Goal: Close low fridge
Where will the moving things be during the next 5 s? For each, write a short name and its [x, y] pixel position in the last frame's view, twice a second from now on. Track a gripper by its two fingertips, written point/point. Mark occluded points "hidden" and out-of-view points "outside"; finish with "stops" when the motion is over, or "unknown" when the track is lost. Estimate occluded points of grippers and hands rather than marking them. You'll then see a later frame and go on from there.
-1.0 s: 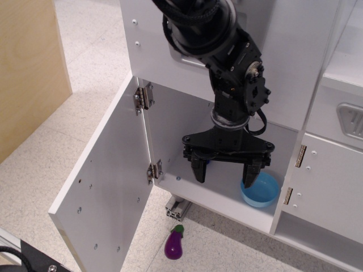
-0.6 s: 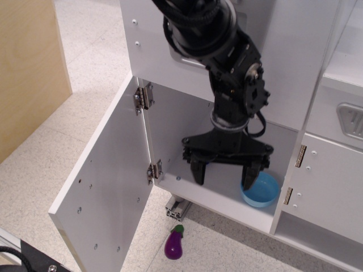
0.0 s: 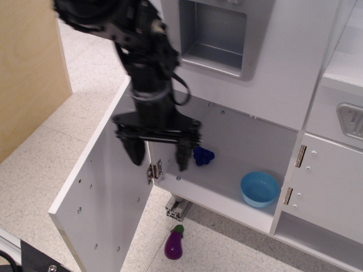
white lower fridge door: [108, 189] [108, 189] [108, 189] [109, 190] [148, 194] [173, 188] [183, 183] [183, 183] [183, 183] [195, 176] [210, 163]
black robot gripper: [138, 165]/[183, 171] [89, 138]/[133, 143] [71, 141]/[112, 144] [79, 153]/[126, 160] [127, 177]/[170, 179] [159, 165]/[204, 161] [170, 160]/[220, 158] [142, 174]/[188, 173] [115, 188]/[157, 187] [152, 191]/[193, 184] [189, 184]/[228, 174]

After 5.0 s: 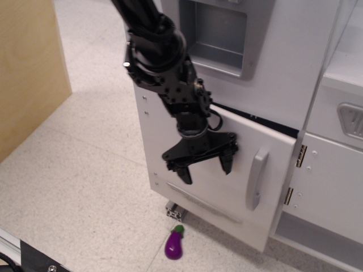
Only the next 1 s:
black robot gripper: [189, 184]/[228, 174] [200, 182]/[237, 172] [192, 180]/[232, 171]

